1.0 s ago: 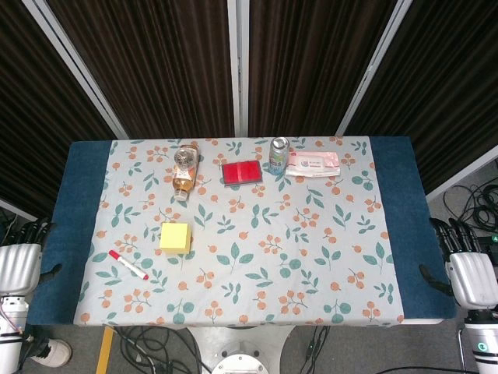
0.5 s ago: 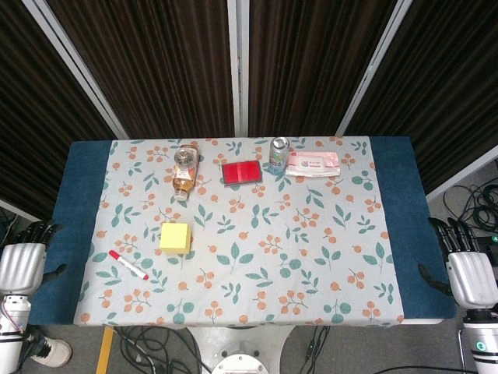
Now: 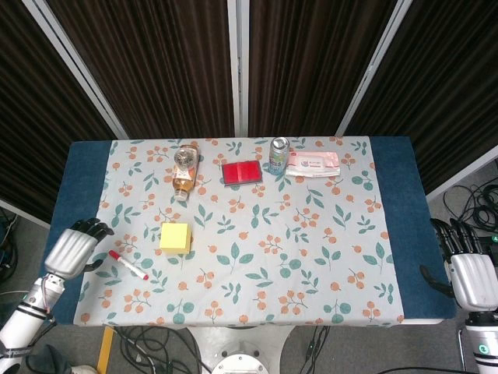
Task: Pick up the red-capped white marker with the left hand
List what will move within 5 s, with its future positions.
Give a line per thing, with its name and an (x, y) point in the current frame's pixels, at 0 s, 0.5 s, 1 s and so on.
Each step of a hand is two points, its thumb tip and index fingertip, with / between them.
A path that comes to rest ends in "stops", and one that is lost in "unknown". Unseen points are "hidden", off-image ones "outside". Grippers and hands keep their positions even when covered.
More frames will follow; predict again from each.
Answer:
red-capped white marker: (128, 265) (128, 265) (128, 265) (128, 265) (128, 265) (125, 260) (120, 250) (132, 238) (156, 237) (178, 238) (187, 242)
yellow cube: (175, 238) (175, 238) (175, 238) (175, 238) (175, 238) (175, 238) (175, 238) (178, 238) (191, 240) (214, 243) (224, 245)
left hand: (102, 261)/(113, 233) (124, 270)/(139, 249) (124, 268)/(138, 255) (124, 266)/(135, 252) (124, 265)/(134, 253) (120, 262)/(126, 251) (115, 254)/(116, 244) (128, 243)/(129, 233) (151, 241)/(154, 232) (174, 241)/(177, 231) (182, 244)/(186, 235)
right hand: (421, 266)/(431, 219) (423, 267)/(433, 221) (423, 267)/(433, 221) (425, 268)/(435, 221) (425, 268)/(435, 221) (425, 268)/(435, 221) (426, 268)/(436, 221) (427, 268)/(438, 222) (429, 269)/(441, 223) stops

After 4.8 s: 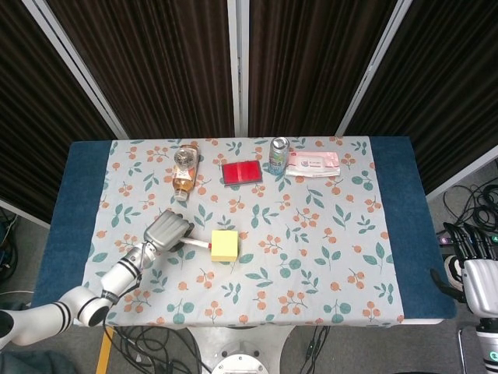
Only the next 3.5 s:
red-capped white marker: (189, 241) (184, 244) (202, 241) (220, 239) (236, 239) (212, 236) (199, 228) (198, 223)
yellow cube: (225, 245) (222, 245) (239, 242) (257, 240) (272, 239) stops
left hand: (184, 243)/(188, 235) (179, 245)/(184, 236) (197, 244)/(201, 234) (215, 242)/(219, 233) (230, 242)/(235, 233) (206, 239)/(213, 229) (178, 231)/(187, 213) (117, 234)/(120, 201)

